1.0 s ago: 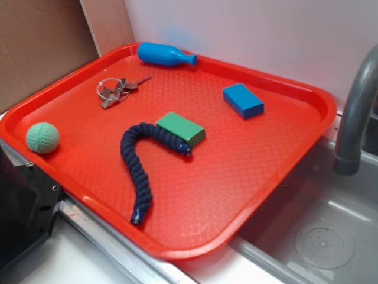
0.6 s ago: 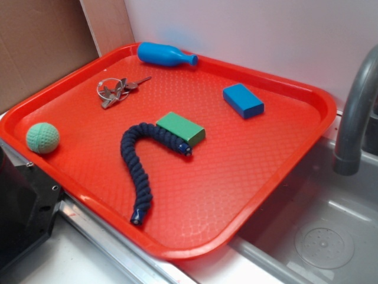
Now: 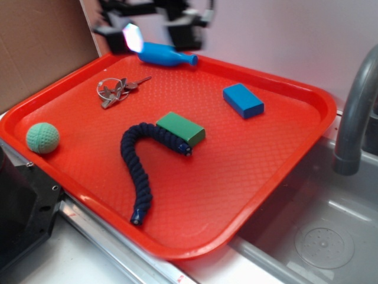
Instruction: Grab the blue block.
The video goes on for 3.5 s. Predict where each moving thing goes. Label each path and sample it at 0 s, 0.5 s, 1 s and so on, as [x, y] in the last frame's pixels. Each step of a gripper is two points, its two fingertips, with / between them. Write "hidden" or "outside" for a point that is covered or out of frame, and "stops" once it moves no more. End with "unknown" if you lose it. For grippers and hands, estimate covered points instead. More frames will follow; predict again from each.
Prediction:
blue block: [243, 101] [243, 101] [243, 101] [243, 101] [245, 101] [234, 94] [184, 57] hidden
robot's right gripper: [135, 59]/[183, 54] [215, 92]/[261, 82] [225, 99]/[271, 91] [225, 110]/[270, 103] [227, 109]/[266, 104] [222, 113]/[256, 111] [177, 67]/[208, 69] outside

